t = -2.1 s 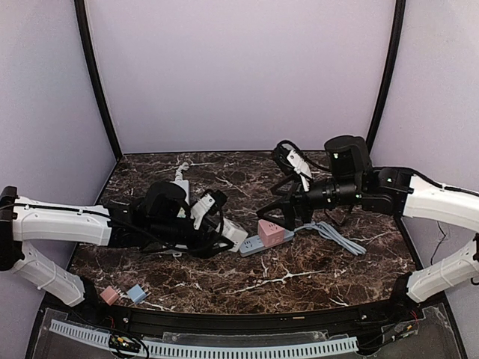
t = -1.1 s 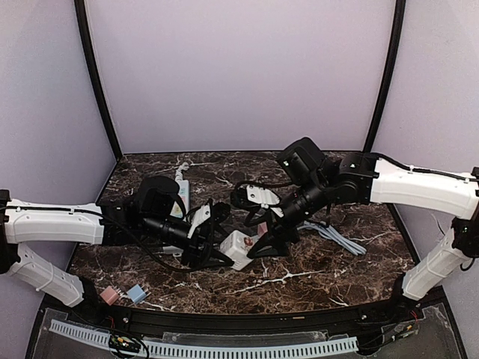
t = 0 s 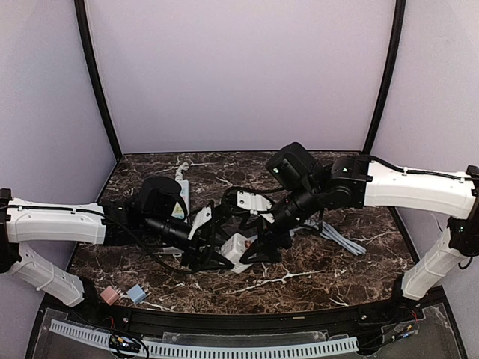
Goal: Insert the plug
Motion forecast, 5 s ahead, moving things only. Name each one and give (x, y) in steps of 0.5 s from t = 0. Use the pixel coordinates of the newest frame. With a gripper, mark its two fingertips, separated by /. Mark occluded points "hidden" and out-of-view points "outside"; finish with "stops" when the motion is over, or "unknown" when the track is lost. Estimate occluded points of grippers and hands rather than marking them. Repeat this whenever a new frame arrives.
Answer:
white cube adapter: (238, 252) (241, 245) (242, 243) (242, 243) (241, 242) (248, 244) (258, 228) (283, 215) (301, 208) (308, 207) (309, 208)
left gripper: (234, 266)/(232, 239) (237, 260)/(235, 233) (237, 258)/(235, 231) (237, 258)/(235, 231) (236, 258)/(233, 229) (227, 260)/(222, 227) (227, 261)/(219, 230) (243, 258)/(234, 231) (256, 254)/(246, 233) (259, 253)/(250, 235) (260, 257)/(249, 240)
right gripper: (241, 261)/(239, 227) (240, 260)/(241, 225) (243, 255)/(246, 220) (241, 256)/(243, 223) (240, 255)/(246, 227) (246, 254)/(254, 231) (253, 237)/(264, 219) (276, 222)/(289, 207) (293, 214)/(307, 200) (299, 212)/(313, 199) (300, 213)/(315, 200)

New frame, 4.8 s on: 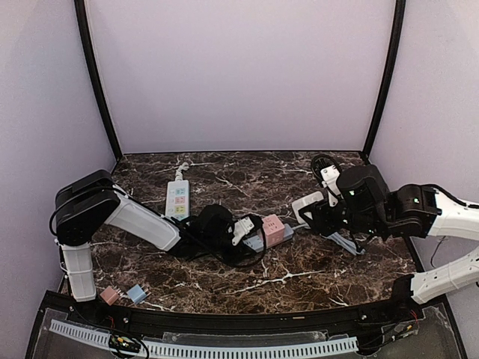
white cube adapter: (308, 207) (309, 209) (308, 211) (297, 212) (275, 218) (260, 235) (255, 247) stops
blue-gray power strip: (267, 239) (267, 245) (268, 250) stops
left gripper: (258, 253)/(249, 236) (262, 262)/(248, 246) (266, 268)/(247, 252) (257, 263)/(238, 244) (220, 238)/(208, 219) (200, 223)/(183, 213) (193, 220)/(175, 211) (190, 219)/(172, 210) stops
right gripper: (300, 212)/(314, 199) (301, 215)/(315, 201) (299, 217)/(314, 203) (289, 218)/(303, 204) (266, 223)/(281, 210) (250, 239)/(268, 228) (246, 250)/(264, 241) (245, 253)/(263, 245) stops

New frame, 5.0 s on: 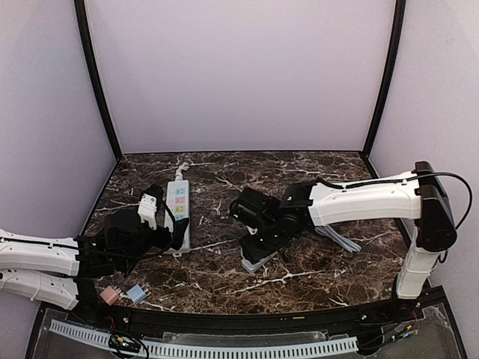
white cube adapter: (254, 251) (254, 251) (254, 251) (254, 251) (254, 251) (254, 252) (254, 252) (254, 252) (254, 252) (259, 246) (265, 239)
pink cube adapter: hidden (272, 240) (272, 240) (272, 240) (272, 240) hidden hidden hidden hidden hidden (286, 229)
blue-gray power strip: (267, 253) (267, 253) (267, 253) (267, 253) (267, 253) (268, 253) (268, 253) (268, 253) (268, 253) (273, 247) (280, 240)
right gripper: (245, 253)/(263, 245) (243, 253)/(263, 245) (243, 253)/(263, 245) (243, 253)/(263, 245) (244, 253)/(263, 246) (245, 254)/(263, 246) (245, 255)/(263, 247) (245, 255)/(263, 247) (245, 255)/(264, 247) (251, 249)/(269, 241) (257, 243)/(275, 235)

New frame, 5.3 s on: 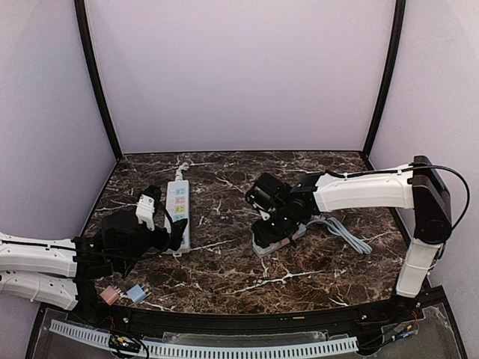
white power strip with colored sockets: (177, 217) (177, 217) (177, 217) (177, 217) (177, 217) (177, 217) (177, 217) (177, 216) (187, 221) (213, 236) (217, 243)
left gripper: (187, 218)/(168, 209) (187, 218)/(168, 209) (187, 218)/(168, 209) (187, 220)/(169, 211) (189, 219)/(168, 214) (189, 222)/(166, 218) (189, 225)/(164, 222) (189, 227)/(162, 225) (195, 234)/(169, 228) (214, 252)/(194, 238) (213, 261)/(195, 244)
right gripper: (257, 242)/(275, 234) (265, 249)/(267, 232) (273, 243)/(265, 224) (278, 230)/(268, 210) (282, 234)/(273, 214) (288, 236)/(280, 217) (295, 238)/(287, 219) (301, 239)/(292, 221) (306, 240)/(294, 221) (307, 240)/(295, 221) (308, 234)/(295, 216)

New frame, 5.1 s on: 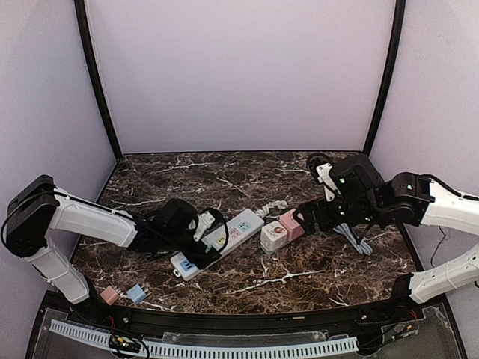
left gripper: (213, 263)/(195, 245) (195, 248)/(185, 236) (163, 264)/(158, 250) (145, 281)/(137, 268) (146, 292)/(132, 280) (147, 300)/(129, 289) (148, 299)/(132, 289) (158, 300)/(144, 289) (173, 295)/(160, 284) (171, 292)/(159, 282) (160, 291)/(150, 281)
right gripper: (308, 233)/(295, 215) (300, 234)/(285, 214) (305, 233)/(289, 212) (304, 234)/(287, 213) (303, 236)/(286, 214) (302, 237)/(285, 215) stops

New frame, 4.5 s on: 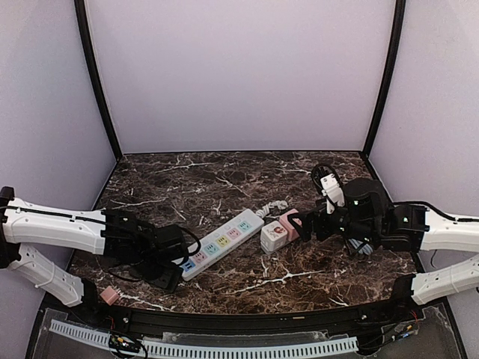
small blue plug: hidden hidden hidden hidden (157, 280) (157, 280) (159, 273) (179, 242) (205, 211) (222, 177) (217, 176)
left gripper: (171, 292)/(159, 282) (160, 291)/(150, 281) (162, 289)/(151, 280) (165, 285)/(152, 276) (166, 283)/(152, 274) (166, 283)/(152, 274) (165, 275)/(153, 269) (183, 247)/(179, 235) (207, 215)/(207, 204) (221, 180)/(224, 168) (213, 181)/(218, 167)
right gripper: (305, 240)/(288, 217) (305, 241)/(287, 218) (304, 240)/(287, 218) (304, 240)/(286, 218) (303, 241)/(285, 218) (303, 241)/(285, 218) (304, 241)/(286, 218) (307, 237)/(288, 211) (303, 235)/(283, 204) (290, 234)/(269, 202) (270, 246)/(247, 213)

